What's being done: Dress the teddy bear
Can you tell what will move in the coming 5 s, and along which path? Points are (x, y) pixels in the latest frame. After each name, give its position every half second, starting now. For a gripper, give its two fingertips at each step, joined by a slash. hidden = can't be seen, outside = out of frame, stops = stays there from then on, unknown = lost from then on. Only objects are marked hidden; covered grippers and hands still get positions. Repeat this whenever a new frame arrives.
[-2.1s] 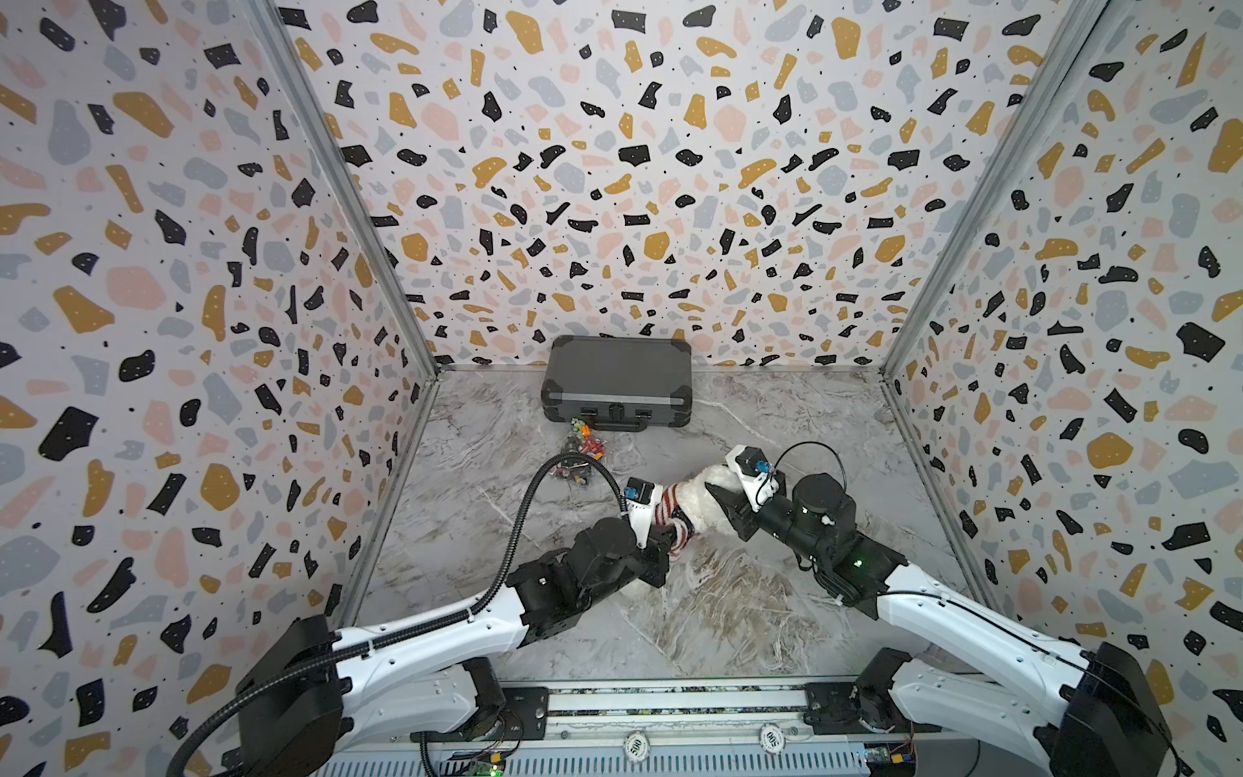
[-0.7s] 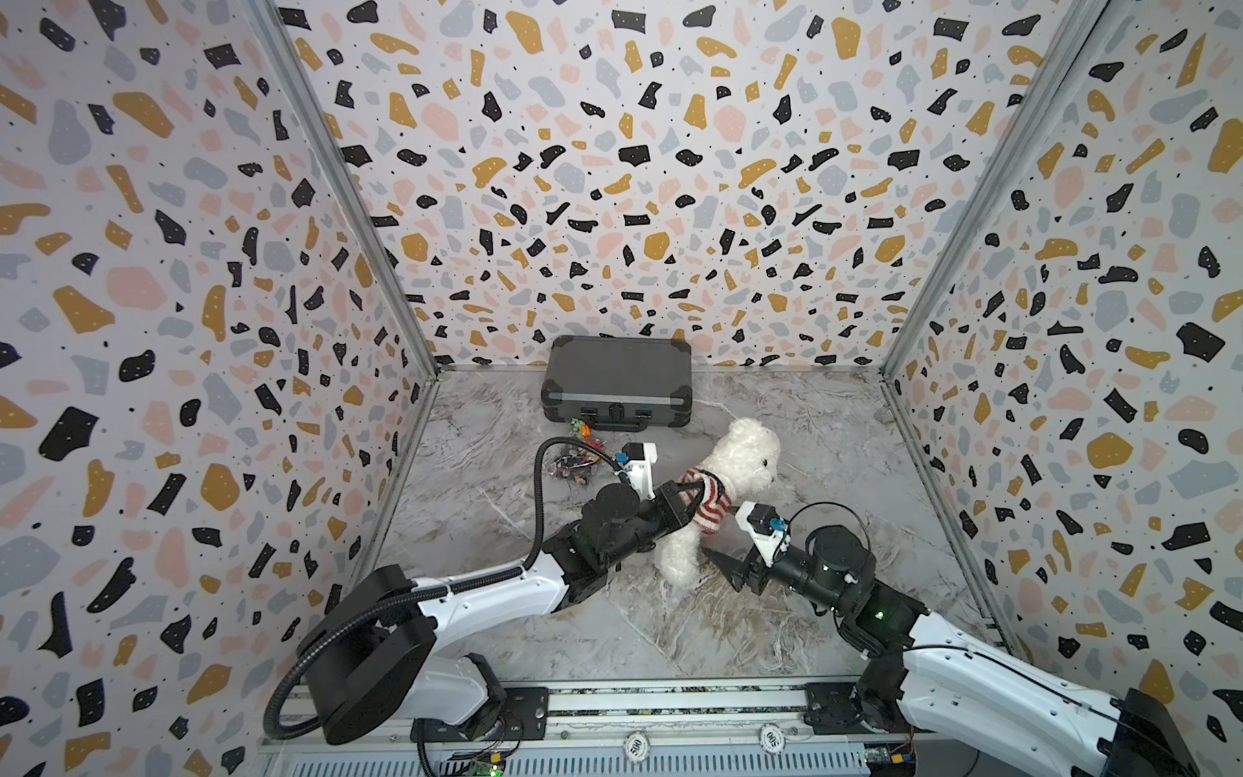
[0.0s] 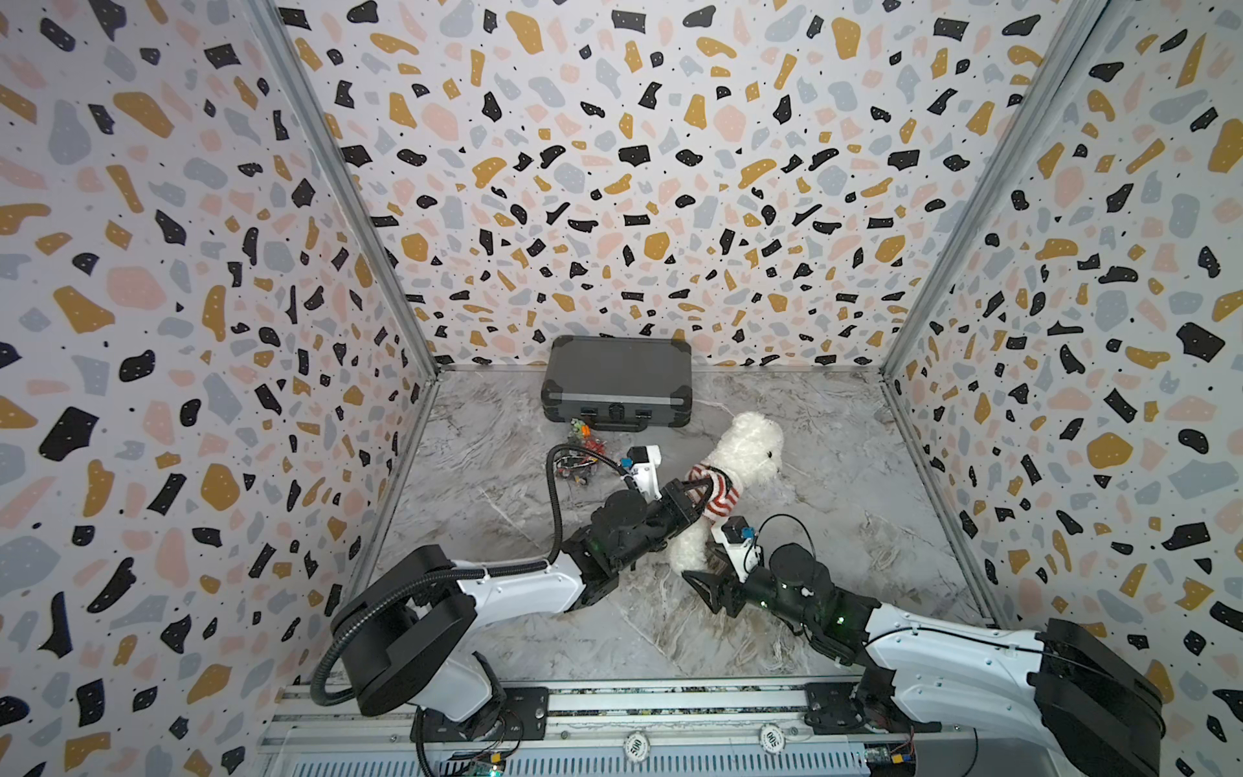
white teddy bear: (724, 486) (704, 487) (676, 500) (667, 528) stops
red and white striped sweater: (713, 491) (693, 494) (675, 508) (666, 530) (668, 538) (671, 541) (672, 541) stops
robot's left gripper: (715, 483)/(715, 483) (693, 491)/(693, 491) (671, 498)/(671, 498) (644, 541)/(645, 541) (648, 558)/(648, 558) (657, 559)/(657, 559) (657, 559)/(657, 559) (656, 555)/(656, 555) (653, 564)/(653, 564) (658, 571)/(658, 571) (653, 555)/(670, 560)
robot's right gripper: (684, 571)/(706, 546) (715, 546)/(717, 544) (735, 522)/(737, 521) (735, 525)/(737, 524) (686, 576)/(709, 546) (668, 585)/(697, 547) (677, 559)/(686, 549) (694, 544)/(695, 543) (698, 546)/(699, 545) (704, 549)/(705, 548) (692, 559)/(693, 558)

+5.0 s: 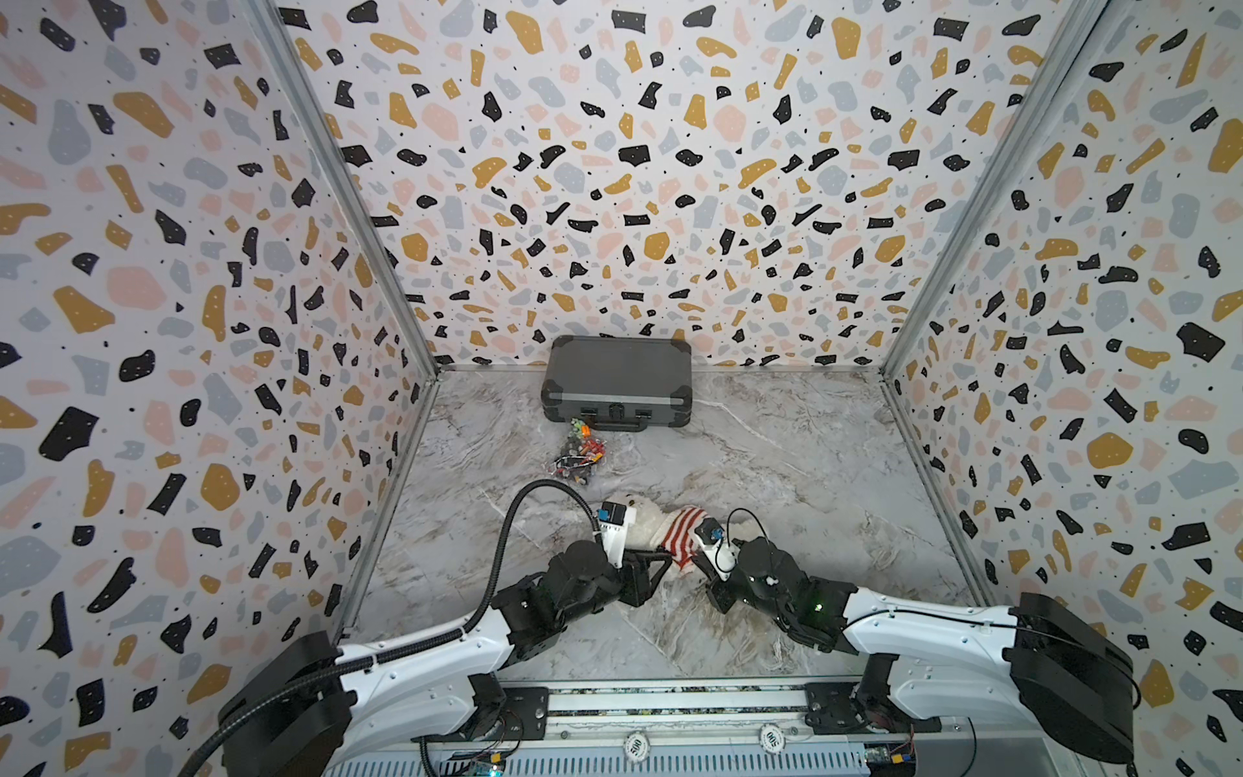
robot's left gripper: (653, 555)/(670, 560) (647, 573)/(666, 579) (647, 581)/(673, 588) (657, 584)/(659, 584) (648, 581)/(650, 581) (633, 581)/(654, 588) (648, 584)/(668, 589) (652, 593)/(666, 596) (653, 589)/(654, 589) (639, 580)/(640, 580) (652, 584)/(653, 584)

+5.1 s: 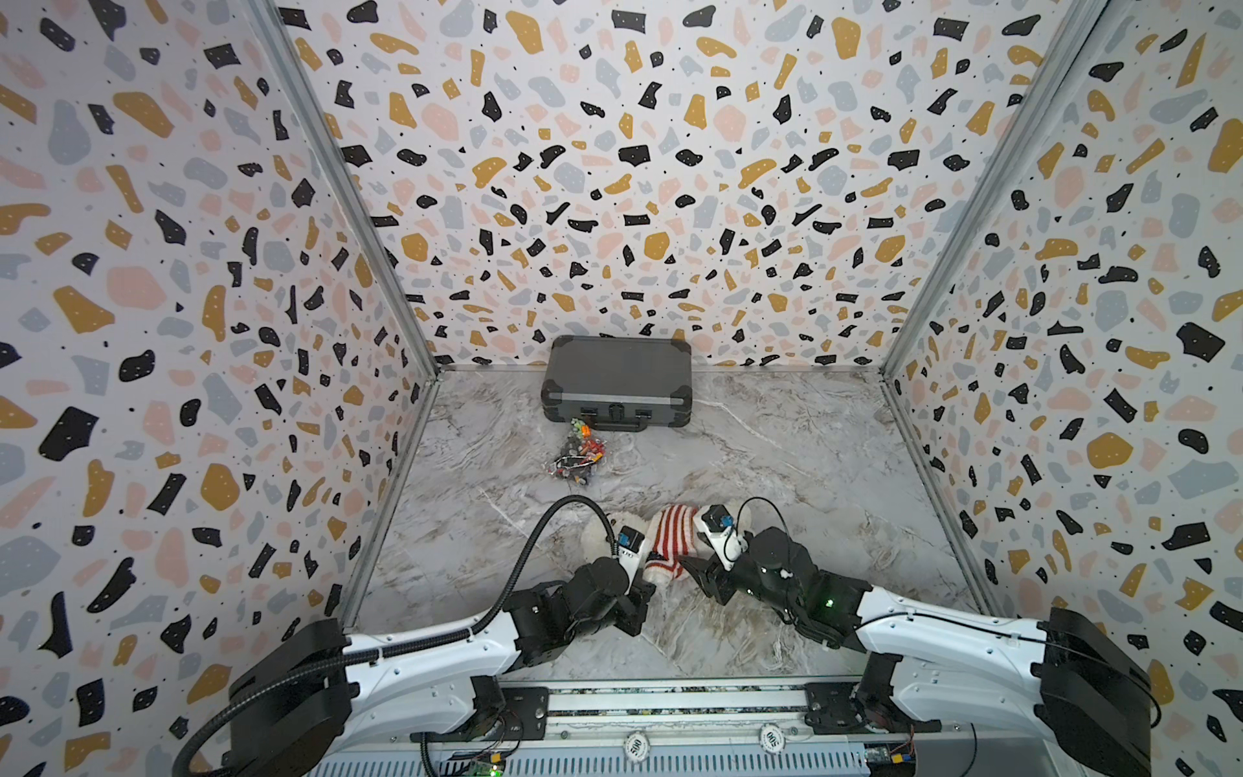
white teddy bear: (668, 538) (668, 546) (668, 554) (674, 554) (677, 557) (680, 561) (673, 562) (664, 563) stops
robot's left gripper: (652, 587)/(653, 587) (642, 600)/(643, 600) (632, 596)/(633, 596) (635, 584)/(636, 585) (629, 591)/(630, 592) (623, 592)/(624, 592) (612, 570)/(625, 575) (617, 542)/(636, 549) (661, 545)/(674, 551) (659, 547)/(660, 548) (652, 546)/(652, 546)
robot's right gripper: (679, 556)/(698, 536) (652, 548)/(669, 527) (663, 535)/(664, 534) (685, 529)/(686, 528) (687, 528)/(690, 525) (688, 525)/(700, 514) (695, 549)/(704, 540) (680, 559)/(687, 550) (722, 551)/(735, 542) (728, 560)/(740, 554) (711, 568)/(719, 563)

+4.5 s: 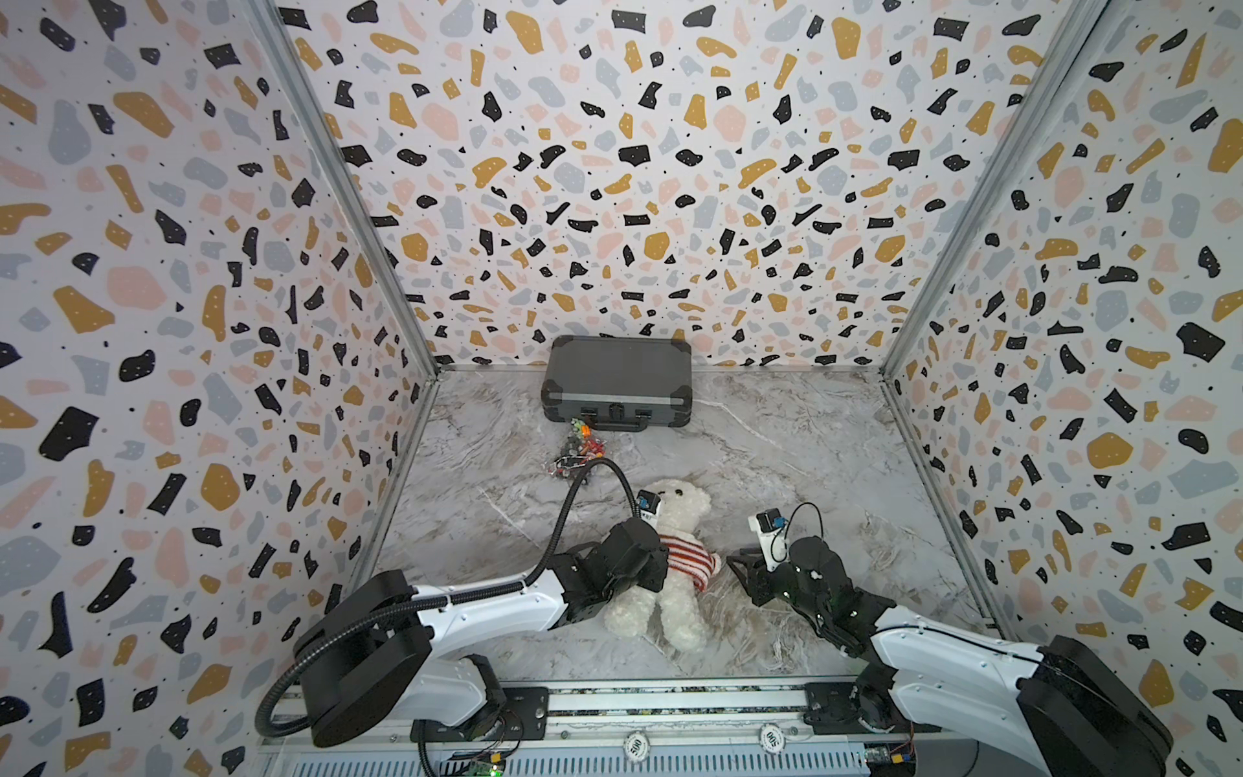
red and white striped sweater: (682, 561) (676, 559) (670, 557) (665, 555) (662, 553) (660, 549) (659, 546) (657, 549) (662, 548) stops
robot's left gripper: (660, 547)/(662, 548) (652, 546)/(653, 546) (649, 547)/(649, 547) (645, 546)/(645, 546) (643, 547)/(644, 547) (643, 547)/(643, 548) (643, 547)/(643, 547) (633, 547)/(643, 551) (623, 535)/(646, 544) (662, 555)/(679, 563) (668, 550)/(684, 555)
robot's right gripper: (728, 560)/(740, 553) (713, 569)/(722, 564) (698, 563)/(706, 558) (686, 567)/(688, 565) (674, 558)/(682, 550) (662, 552)/(674, 539) (665, 541)/(668, 538) (666, 544)/(667, 543) (681, 540)/(682, 539) stops

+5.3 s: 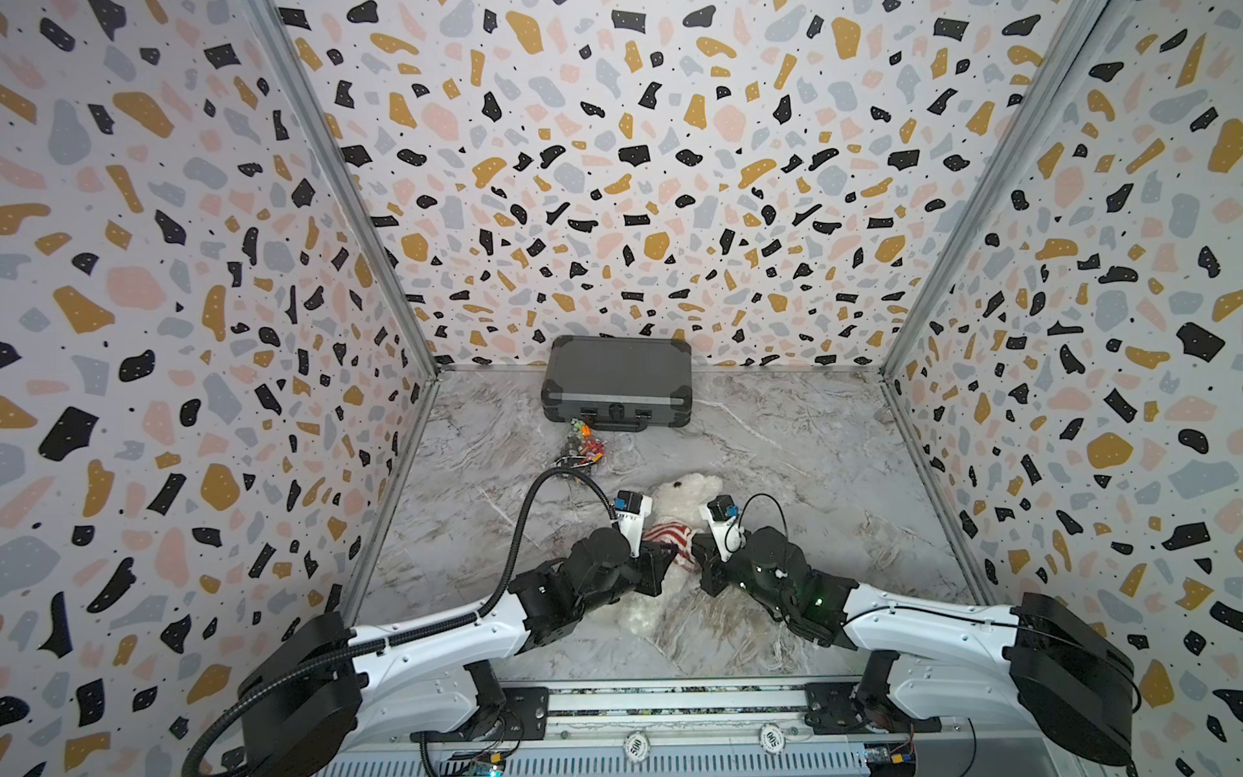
white teddy bear: (660, 548) (662, 546) (667, 551) (671, 558) (667, 557) (657, 545) (657, 542) (666, 542) (671, 543) (672, 558) (681, 563)
red and white striped sweater: (666, 542) (668, 547) (665, 552) (661, 559) (655, 559) (649, 546) (651, 544) (657, 544) (660, 544) (662, 560) (666, 569)
robot's left gripper: (674, 549)/(677, 549) (653, 543)/(653, 543) (640, 538)/(640, 538) (633, 537)/(633, 537) (632, 543)/(633, 543) (636, 545)/(637, 545) (651, 560)/(651, 560) (665, 562)/(665, 562) (667, 560)/(668, 560) (646, 548)/(646, 548) (639, 551)/(640, 551)
robot's right gripper: (684, 540)/(685, 539) (685, 540)/(686, 539) (680, 547)/(681, 546) (680, 566)/(681, 565) (680, 578)/(680, 577) (673, 593)/(684, 564) (657, 603)/(666, 575) (655, 600)/(663, 578) (664, 580)/(666, 576) (684, 572)/(685, 571) (702, 572)/(703, 570)

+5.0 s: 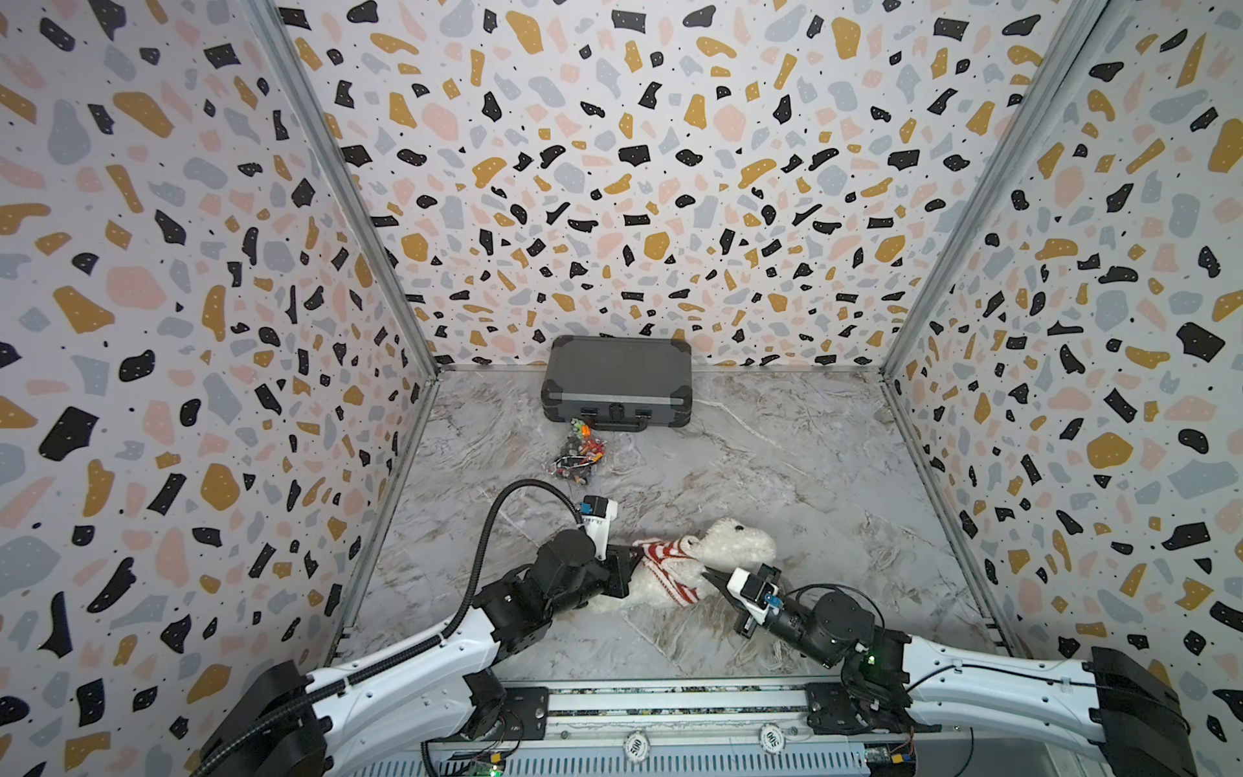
white teddy bear: (682, 563) (682, 567) (681, 566) (680, 561) (680, 558) (679, 573) (680, 590) (686, 585) (692, 580) stops
robot's left gripper: (639, 551)/(640, 551) (648, 553)/(648, 553) (658, 562)/(658, 562) (659, 562)/(659, 562) (659, 561)/(659, 561) (657, 560)/(657, 560) (661, 554)/(661, 554) (661, 559)/(662, 559) (661, 556)/(662, 556) (661, 548)/(667, 550) (660, 543)/(667, 546)
robot's right gripper: (703, 571)/(704, 569) (690, 562)/(691, 561) (682, 560)/(688, 549) (672, 609)/(686, 573) (666, 601)/(674, 578) (667, 594)/(668, 592) (683, 551)/(684, 549) (683, 548)/(684, 547) (692, 541)/(693, 539) (699, 530)/(700, 529) (705, 526)/(706, 525)

